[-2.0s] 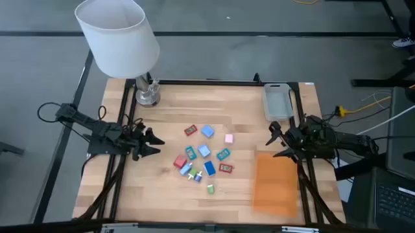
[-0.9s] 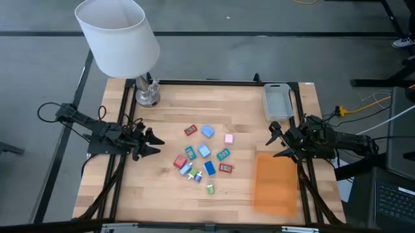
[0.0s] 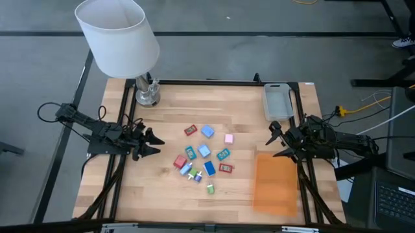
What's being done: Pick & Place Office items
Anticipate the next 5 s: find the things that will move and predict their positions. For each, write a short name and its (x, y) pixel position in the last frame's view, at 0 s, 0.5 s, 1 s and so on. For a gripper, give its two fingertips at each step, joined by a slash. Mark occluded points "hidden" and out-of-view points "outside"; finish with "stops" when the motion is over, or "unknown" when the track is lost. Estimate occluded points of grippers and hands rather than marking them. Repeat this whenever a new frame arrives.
robot's left gripper: (165, 144)/(162, 151) (165, 144)/(162, 151) (165, 131)/(165, 140) (163, 123)/(165, 132) (158, 115)/(162, 121) (159, 115)/(162, 121) (161, 118)/(164, 127) (169, 117)/(173, 127) (184, 117)/(188, 127) (187, 115)/(192, 124) (186, 118)/(191, 127)
robot's right gripper: (273, 156)/(265, 145) (272, 152)/(265, 141) (264, 133)/(262, 122) (263, 122)/(264, 112) (264, 122)/(265, 112) (270, 119)/(271, 108) (272, 111)/(274, 101) stops

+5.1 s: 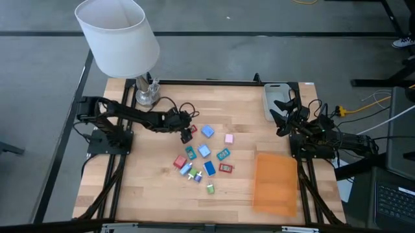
red pencil sharpener: (191, 130) (192, 130) (194, 131) (197, 132) (206, 125) (218, 114) (229, 108) (236, 110) (243, 109) (247, 110) (251, 112)
robot's left gripper: (186, 121)/(191, 130) (190, 122)/(195, 132) (190, 127)/(195, 136) (196, 131)/(197, 134) (205, 124)/(205, 126) (222, 111)/(223, 112) (233, 108)/(233, 110) (237, 109)/(237, 110) (245, 107)/(244, 109) (250, 107)/(250, 109) (255, 110)/(254, 112)
robot's right gripper: (270, 109)/(274, 101) (270, 110)/(273, 101) (270, 110)/(273, 101) (270, 110)/(273, 101) (270, 110)/(273, 101) (273, 111)/(275, 101) (277, 114)/(278, 103) (271, 115)/(273, 104) (269, 112)/(273, 102) (257, 115)/(260, 105) (248, 117)/(250, 106)

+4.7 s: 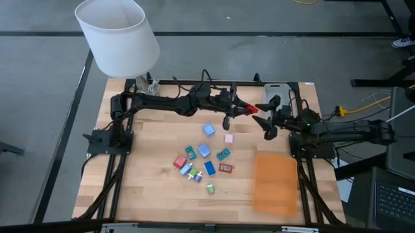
red pencil sharpener: (250, 111) (252, 112) (253, 113) (253, 114) (253, 114) (254, 113) (254, 111) (254, 108) (258, 102) (264, 97) (274, 95)
robot's left gripper: (254, 108)/(254, 110) (255, 110)/(254, 112) (255, 112)/(255, 114) (256, 114)/(255, 116) (255, 115)/(255, 117) (255, 114)/(254, 117) (254, 107)/(253, 113) (251, 96)/(251, 105) (250, 103)/(250, 112) (241, 106)/(241, 115) (232, 113)/(232, 122)
robot's right gripper: (251, 116)/(253, 105) (248, 117)/(250, 106) (247, 120)/(248, 108) (243, 120)/(244, 108) (243, 118)/(244, 111) (243, 116)/(244, 113) (243, 115)/(244, 113) (245, 107)/(246, 105) (252, 98)/(254, 97) (258, 97)/(260, 95) (274, 95)/(277, 94)

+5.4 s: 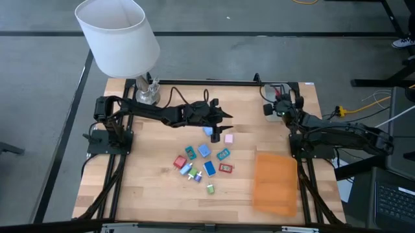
red pencil sharpener: (278, 95) hidden hidden hidden hidden hidden hidden (279, 109) stops
robot's left gripper: (233, 117)/(233, 126) (234, 111)/(235, 120) (232, 103)/(233, 111) (236, 97)/(237, 105) (233, 96)/(234, 104) (223, 106)/(224, 113) (221, 113)/(221, 122) (215, 128)/(216, 137) (207, 138)/(209, 147) (196, 138)/(199, 146) (194, 137)/(197, 144)
robot's right gripper: (276, 96)/(279, 95) (269, 99)/(279, 96) (262, 90)/(271, 87) (256, 90)/(264, 84) (251, 103)/(254, 93) (252, 106)/(254, 95) (239, 122)/(240, 112) (218, 153)/(218, 141) (217, 158)/(217, 146) (217, 155)/(217, 143) (219, 162)/(220, 151)

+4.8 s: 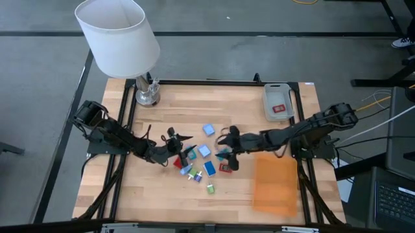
red pencil sharpener: (226, 168) (226, 168) (226, 168) hidden hidden hidden hidden (232, 136) hidden hidden hidden
robot's right gripper: (216, 156)/(217, 145) (223, 172)/(223, 161) (223, 174)/(224, 163) (224, 174)/(225, 163) (223, 171)/(225, 162) (224, 171)/(225, 165) (214, 171)/(214, 165) (234, 137)/(236, 131) (273, 110)/(278, 107) (279, 103)/(285, 102) (279, 95)/(285, 94)

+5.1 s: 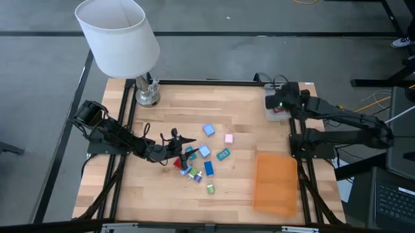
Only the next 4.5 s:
robot's right gripper: (277, 91)/(283, 90) (275, 88)/(280, 87) (270, 93)/(275, 92) (266, 92)/(277, 90) (237, 112)/(241, 104) (226, 143)/(226, 133) (224, 156)/(222, 146) (223, 162)/(220, 152) stops

